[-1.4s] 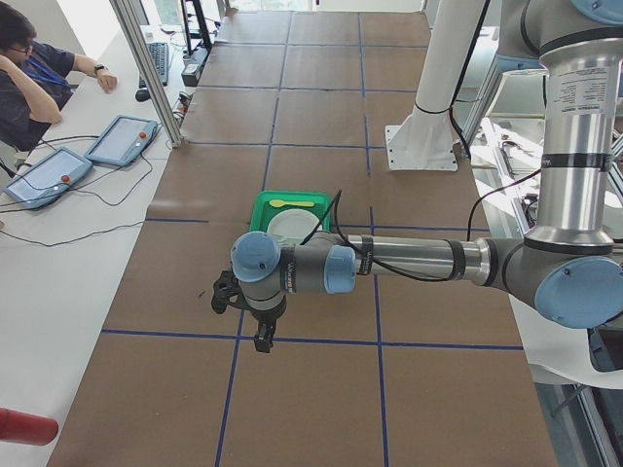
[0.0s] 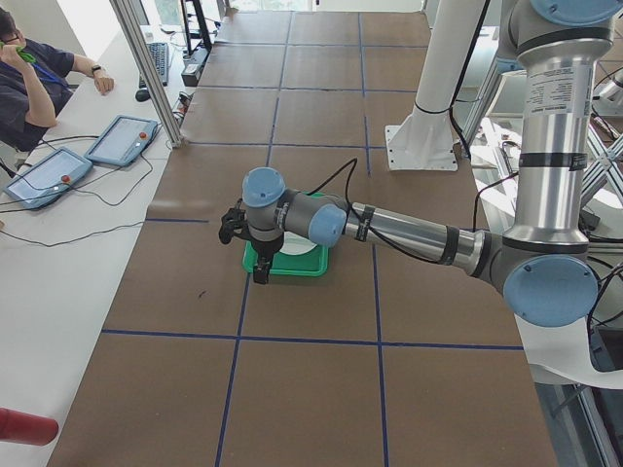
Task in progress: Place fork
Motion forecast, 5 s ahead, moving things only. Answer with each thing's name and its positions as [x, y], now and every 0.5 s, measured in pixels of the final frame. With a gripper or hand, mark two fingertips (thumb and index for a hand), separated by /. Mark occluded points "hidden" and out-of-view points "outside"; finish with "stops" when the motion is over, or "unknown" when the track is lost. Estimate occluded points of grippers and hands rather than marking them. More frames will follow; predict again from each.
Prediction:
black gripper: [260, 284]/[262, 277] [270, 271]/[271, 264] [279, 258]/[281, 250] [288, 248]/[289, 239] [289, 248]/[290, 238] [289, 248]/[290, 238] [289, 247]/[290, 237] [290, 245]/[290, 238] [290, 241]/[290, 238] [290, 234]/[291, 231] [289, 241]/[290, 238]
human hand on the left: [17, 46]/[21, 51] [15, 43]/[21, 45] [13, 40]/[21, 40] [12, 38]/[21, 38] [15, 40]/[25, 47] stops

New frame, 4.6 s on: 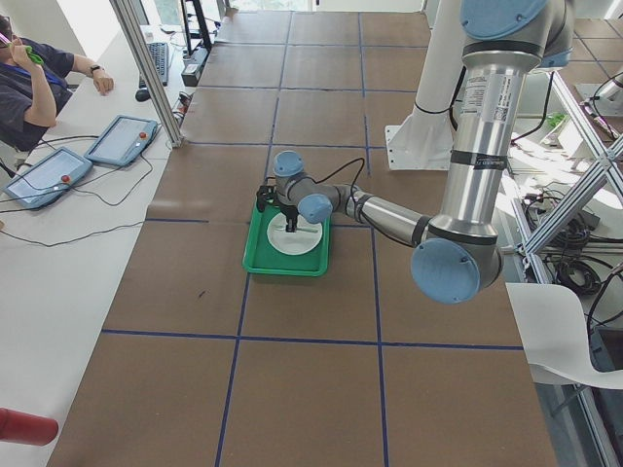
pale plastic fork: [296, 230] [294, 240] [292, 251] [291, 257] [290, 259] [290, 262] [290, 262] [290, 262] hidden hidden hidden
black gripper: [290, 233]/[291, 230] [289, 243]/[290, 240] [288, 254]/[289, 251] [284, 259]/[285, 255] [277, 258]/[278, 252] [270, 257]/[272, 250] [255, 289]/[258, 282] [239, 321]/[245, 314] [246, 340]/[251, 332] [260, 355]/[264, 346] [273, 369]/[276, 360]
human hand on the left: [18, 41]/[28, 48] [17, 40]/[27, 48] [17, 40]/[27, 48] [17, 40]/[26, 48] [17, 40]/[27, 48] [18, 41]/[27, 49] [18, 42]/[28, 48] [18, 43]/[29, 48] [22, 44]/[32, 48] [26, 44]/[36, 48] [30, 44]/[40, 48]
human hand on the right: [96, 87]/[103, 95] [96, 87]/[103, 95] [96, 87]/[103, 95] [96, 87]/[103, 95] [96, 87]/[103, 95] [96, 87]/[103, 95] [98, 86]/[104, 95] [99, 86]/[106, 94] [95, 85]/[103, 91] [90, 83]/[99, 86] [85, 82]/[95, 82]

